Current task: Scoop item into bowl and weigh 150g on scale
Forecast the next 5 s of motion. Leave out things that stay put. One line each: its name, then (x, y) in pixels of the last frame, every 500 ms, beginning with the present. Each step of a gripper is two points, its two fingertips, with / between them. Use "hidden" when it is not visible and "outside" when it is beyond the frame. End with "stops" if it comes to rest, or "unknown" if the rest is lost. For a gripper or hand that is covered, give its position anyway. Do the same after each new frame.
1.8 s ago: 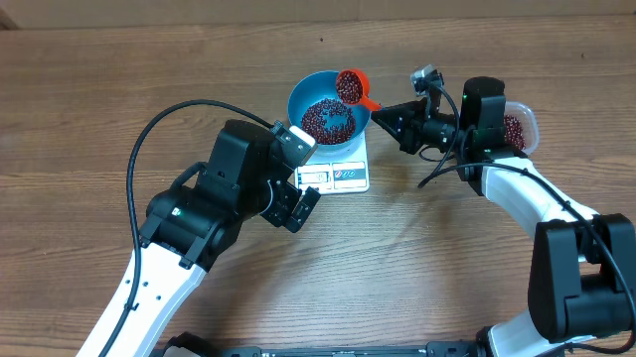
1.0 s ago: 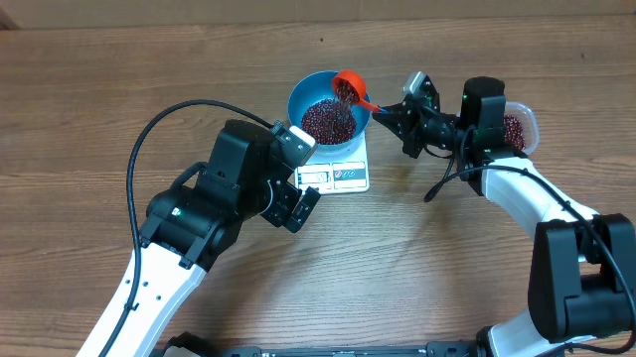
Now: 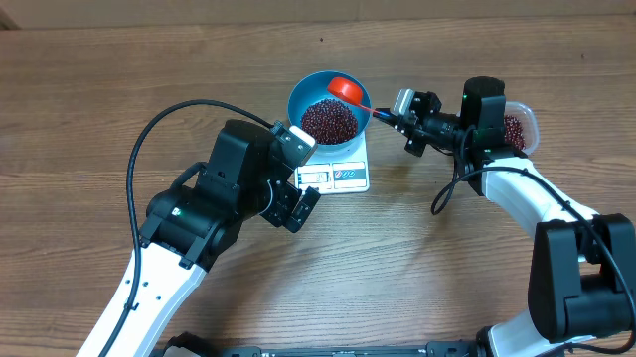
orange scoop with blue handle: (355, 95) (437, 91) (494, 120) (500, 140) stops
robot's right gripper: (377, 111)/(377, 111) (436, 99)/(436, 99) (507, 146)/(507, 146) (507, 153)/(513, 152) (511, 146)/(511, 146) (489, 151)/(509, 156) (471, 136)/(497, 159) (500, 133)/(525, 168) (484, 158)/(492, 189) (491, 152)/(496, 184) (490, 146)/(496, 175)

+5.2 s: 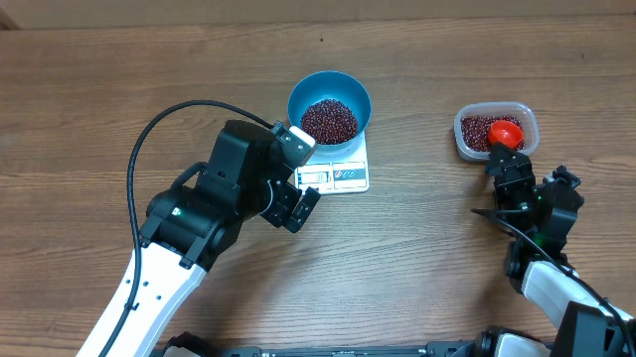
orange scoop with blue handle: (502, 142) (502, 142) (501, 142) (497, 140) (503, 135) (517, 128) (519, 127) (518, 128) (515, 135) stops
robot's right gripper: (494, 147)/(499, 174) (486, 150)/(490, 170) (490, 158)/(491, 164) (488, 160)/(488, 161) (487, 169)/(487, 169) (508, 159)/(508, 159) (516, 154)/(516, 154) (507, 166)/(507, 166) (518, 155)/(518, 155) (512, 159)/(520, 160) (514, 151)/(524, 153)

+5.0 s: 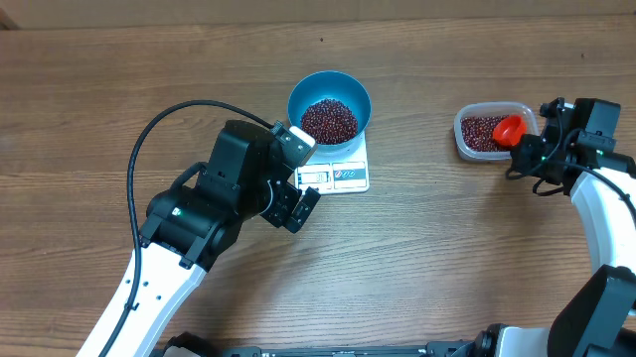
robot's right gripper: (514, 151)/(524, 153) (517, 147)/(525, 150) (492, 164)/(516, 181) (480, 160)/(495, 183) (483, 159)/(495, 183) (503, 163)/(507, 178) (508, 158)/(510, 170) (527, 158)/(527, 166) (537, 150)/(537, 167) (532, 159)/(537, 183) (528, 147)/(534, 171)

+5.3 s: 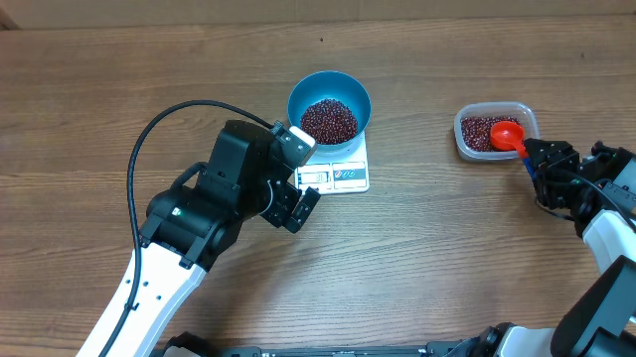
orange scoop with blue handle: (512, 143) (510, 142) (510, 140) (507, 138) (506, 142) (521, 138) (525, 140) (531, 132) (526, 128) (520, 123) (519, 120)
robot's right gripper: (526, 144)/(531, 168) (528, 151)/(530, 163) (527, 154)/(530, 163) (522, 153)/(522, 155) (519, 160)/(519, 160) (538, 149)/(538, 149) (541, 149)/(541, 149) (549, 142)/(549, 142) (552, 133)/(552, 133) (521, 129)/(521, 129) (531, 128)/(531, 128)

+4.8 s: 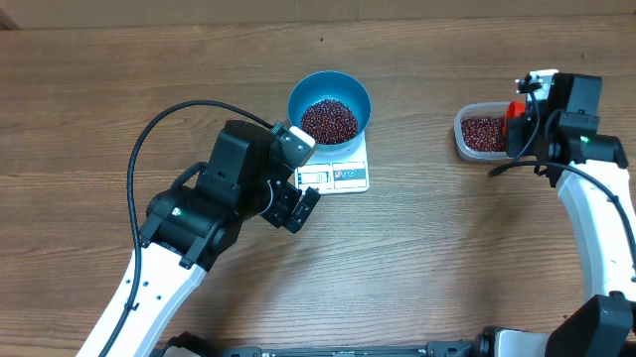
orange scoop with blue handle: (516, 120) (520, 121) (508, 130) (496, 138) (489, 137) (493, 135) (499, 132) (506, 130) (473, 117) (438, 106) (396, 103)
robot's right gripper: (524, 127)/(524, 127) (527, 135)/(527, 135) (507, 141)/(507, 141) (503, 145)/(503, 145) (494, 144)/(494, 144) (497, 145)/(497, 145) (514, 146)/(514, 146) (533, 142)/(533, 142) (526, 130)/(526, 130) (464, 116)/(464, 116) (426, 107)/(426, 107)

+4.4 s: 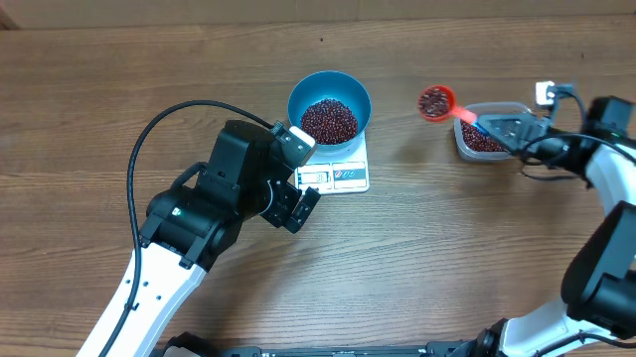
orange scoop with blue handle: (446, 107) (405, 104) (363, 101) (353, 99) (349, 99) (345, 99) (345, 97) (365, 95) (416, 95) (467, 95) (506, 111)
robot's right gripper: (474, 120)/(474, 120) (432, 109)/(432, 109) (393, 105)/(393, 105) (373, 105)/(373, 105) (375, 104)/(375, 104) (371, 106)/(371, 106) (371, 106)/(371, 106) (381, 99)/(381, 99) (390, 94)/(390, 94) (481, 89)/(481, 89) (535, 124)/(535, 124)

